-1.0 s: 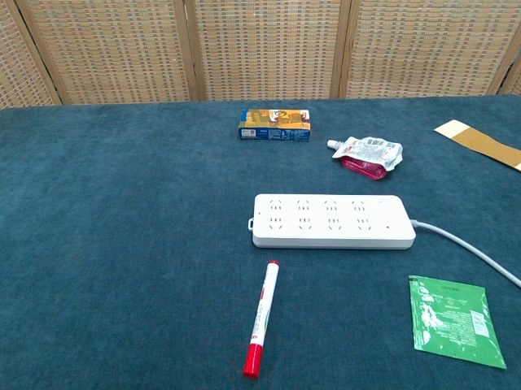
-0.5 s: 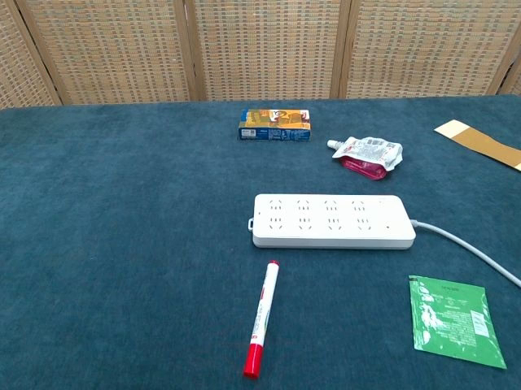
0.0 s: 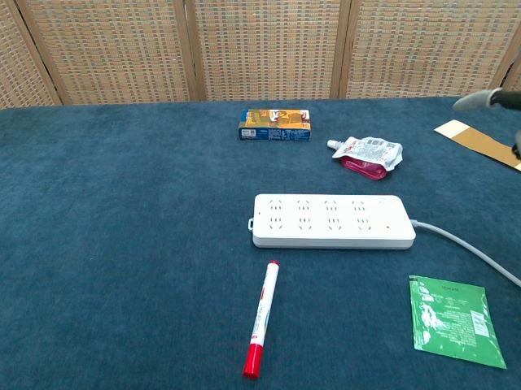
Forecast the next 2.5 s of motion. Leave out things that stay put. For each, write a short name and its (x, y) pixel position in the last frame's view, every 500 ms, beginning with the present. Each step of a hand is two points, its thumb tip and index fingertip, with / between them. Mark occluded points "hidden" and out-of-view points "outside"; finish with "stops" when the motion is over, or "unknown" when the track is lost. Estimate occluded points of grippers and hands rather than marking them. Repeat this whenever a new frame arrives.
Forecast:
five-fingered robot hand: (518, 134)/(454, 107) (445, 195)/(396, 184) (432, 206)/(389, 205) (424, 210)/(384, 210) (420, 206)/(380, 205) (462, 160)/(420, 129)

